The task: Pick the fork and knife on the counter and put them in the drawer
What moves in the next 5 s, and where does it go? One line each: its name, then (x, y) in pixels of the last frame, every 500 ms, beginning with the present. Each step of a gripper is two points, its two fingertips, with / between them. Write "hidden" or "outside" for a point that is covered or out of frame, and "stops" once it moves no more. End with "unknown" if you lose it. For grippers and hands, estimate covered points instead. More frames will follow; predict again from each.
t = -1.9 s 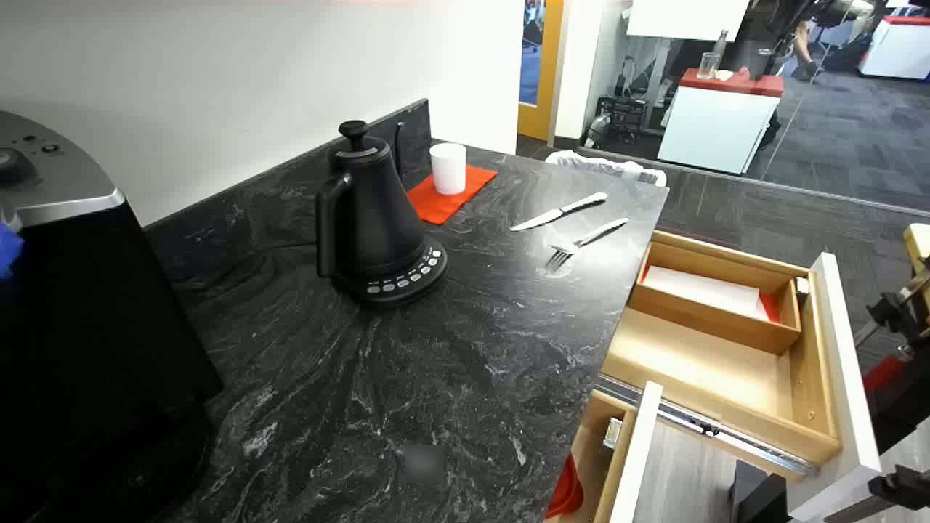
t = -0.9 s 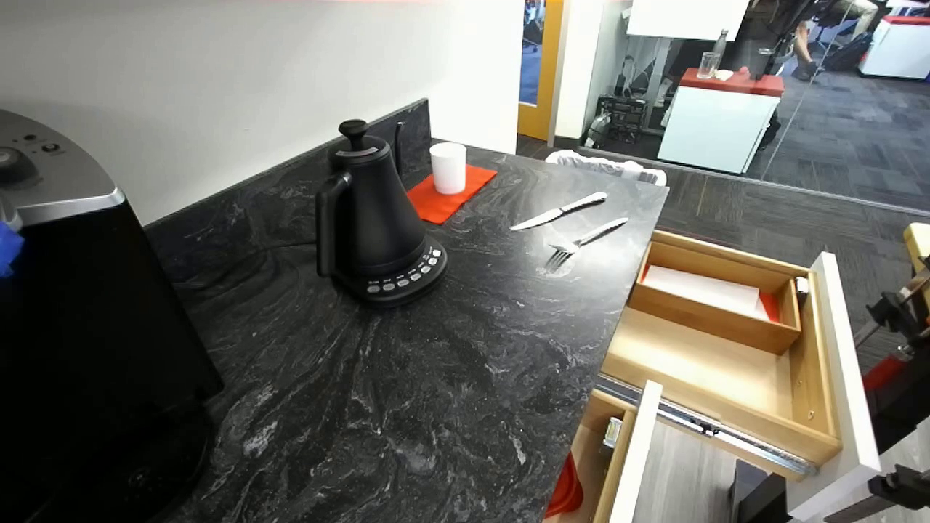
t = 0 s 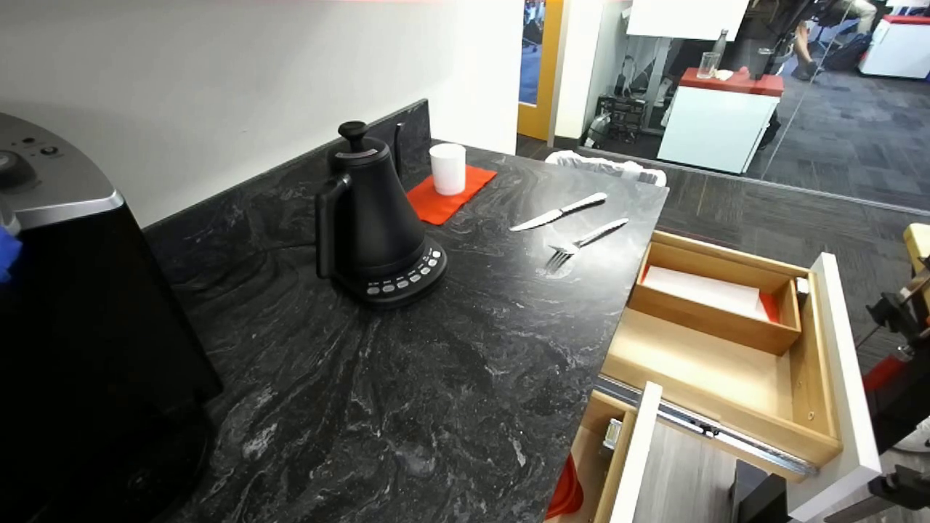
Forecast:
gripper: outside outside outside outside outside outside (686, 55)/(749, 66) (690, 178)/(774, 209) (685, 165)/(764, 195) (667, 171)/(740, 206) (575, 199)/(617, 239)

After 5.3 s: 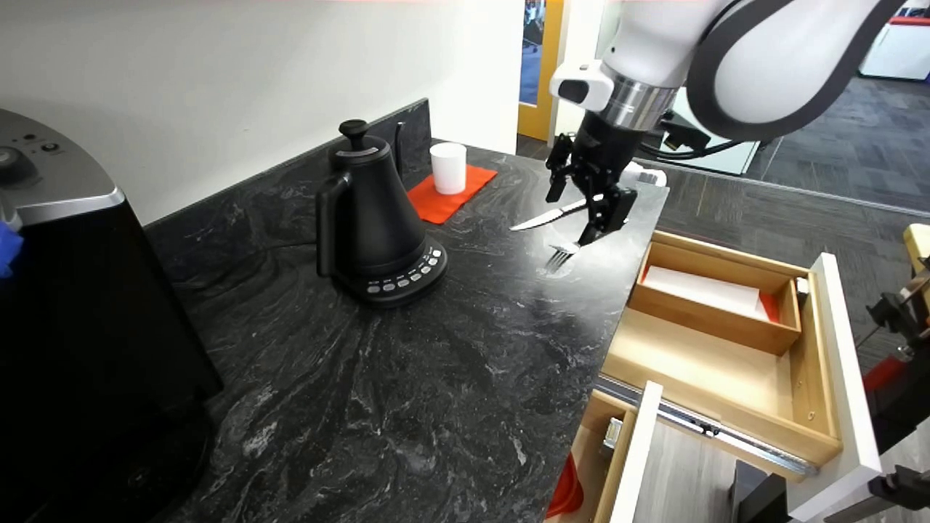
gripper: (552, 202)/(582, 240) (524, 211)/(547, 249) (527, 221)/(551, 256) (539, 219)/(567, 251) (541, 215)/(574, 243) stops

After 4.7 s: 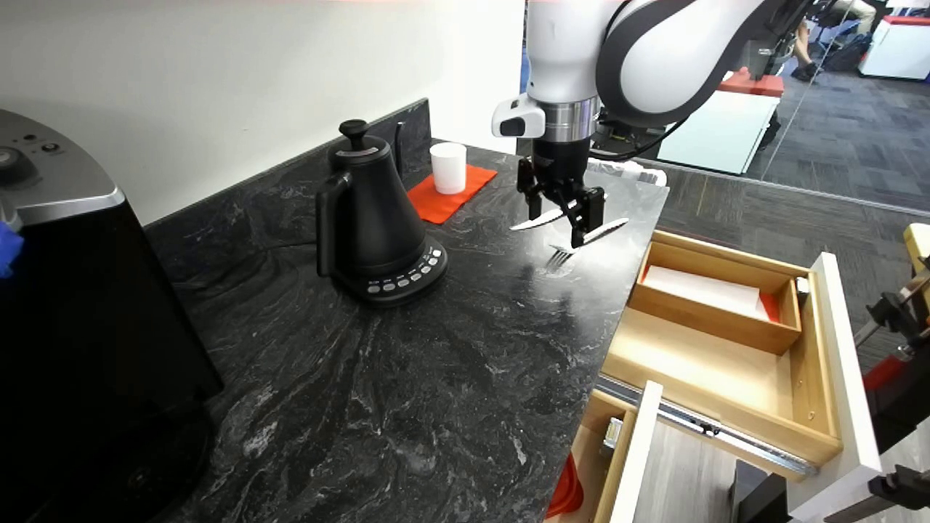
silver fork: (584, 243) (584, 243) (584, 243) (584, 243) (584, 243) (584, 243) (584, 243) (584, 243) (576, 237) (572, 234) (591, 212)
gripper: (536, 220)/(575, 245) (535, 221)/(574, 246) (543, 207)/(579, 232) (583, 203)/(619, 223) (590, 222)/(633, 239) (576, 212)/(617, 231) (569, 215)/(609, 236) (573, 224)/(599, 239) (579, 228)/(586, 231) (580, 228)/(583, 230) (594, 212)/(597, 214)

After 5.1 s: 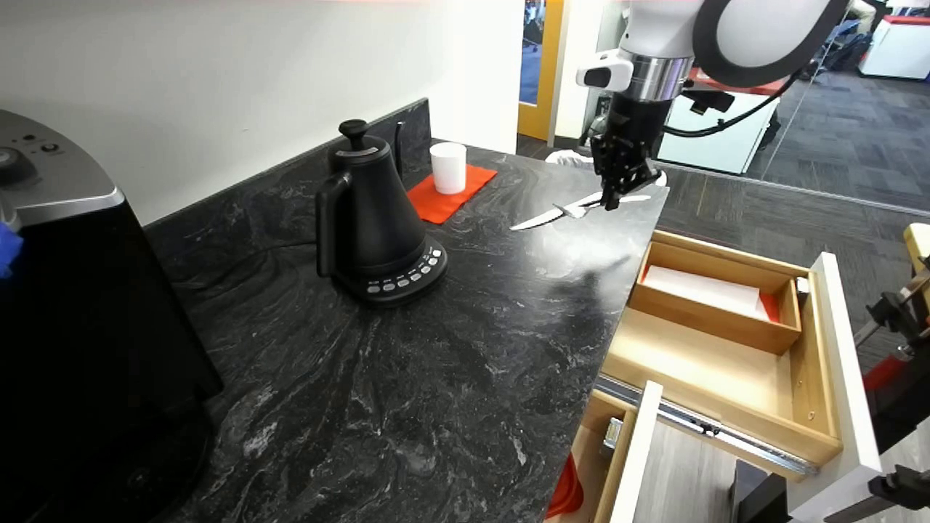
silver fork: (597, 205) (656, 201) (700, 200) (711, 213) (717, 227) (717, 240) (712, 263) (702, 293) stops
gripper: (606, 205)/(609, 207) (663, 200)/(666, 203) (705, 203)/(707, 206) (737, 204)/(739, 207) (732, 231)/(733, 234) (723, 243)/(724, 246) (728, 256)/(728, 259) (731, 257)/(735, 276) (671, 227)/(685, 264) (610, 184)/(634, 221) (588, 155)/(615, 192)

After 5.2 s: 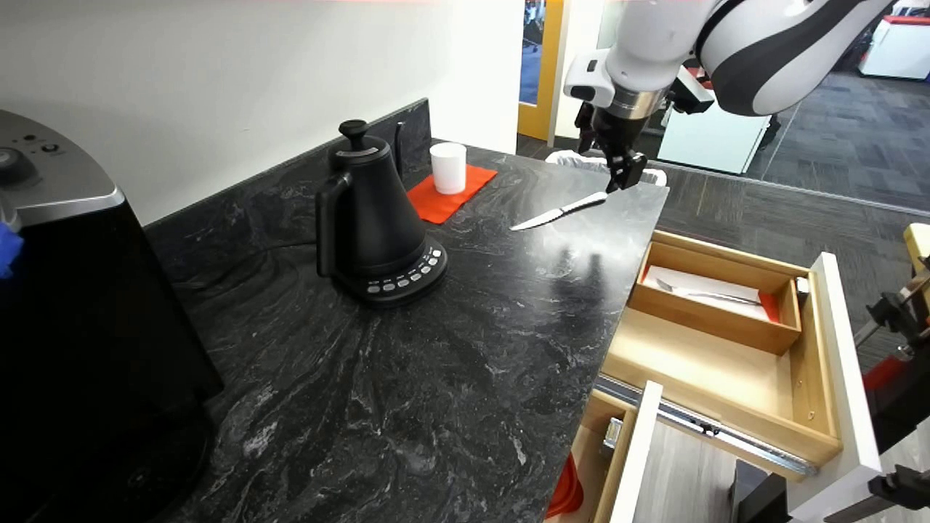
silver table knife: (559, 212) (559, 212) (559, 212) (559, 212) (559, 212) (559, 212) (558, 210) (554, 208) (552, 206) (563, 199) (591, 193)
gripper: (583, 153)/(609, 189) (566, 166)/(593, 197) (559, 168)/(587, 195) (557, 178)/(584, 203) (556, 196)/(584, 218) (556, 200)/(582, 220) (557, 202)/(570, 213) (560, 205)/(564, 208) (559, 204)/(563, 208) (564, 195)/(567, 198) (598, 192)/(600, 196)

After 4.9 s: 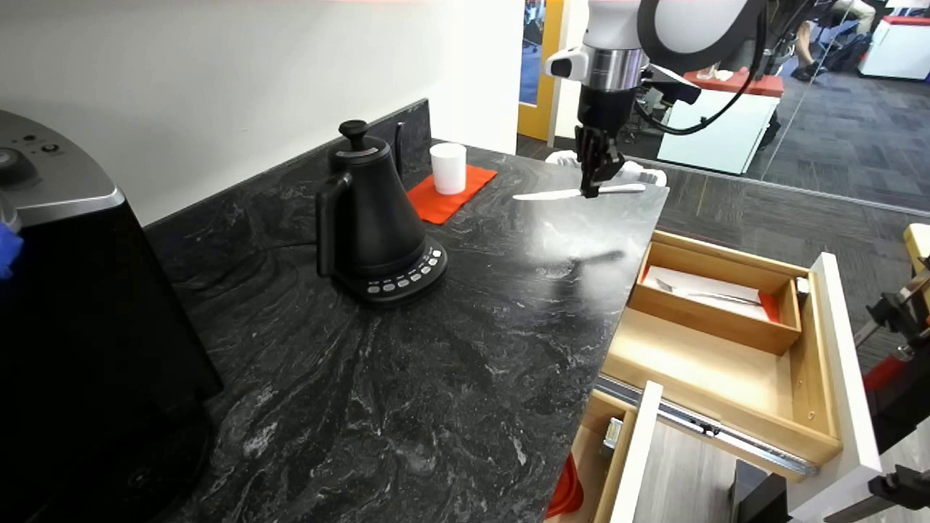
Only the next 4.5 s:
silver table knife: (578, 193) (627, 193) (683, 185) (717, 193) (751, 202) (746, 224) (726, 234) (720, 245) (719, 258) (708, 284)
gripper: (586, 191)/(589, 195) (636, 192)/(638, 197) (690, 185)/(693, 189) (745, 195)/(747, 199) (762, 201)/(764, 206) (751, 225)/(754, 230) (731, 233)/(733, 238) (726, 245)/(727, 250) (729, 252)/(731, 256) (729, 251)/(734, 262)

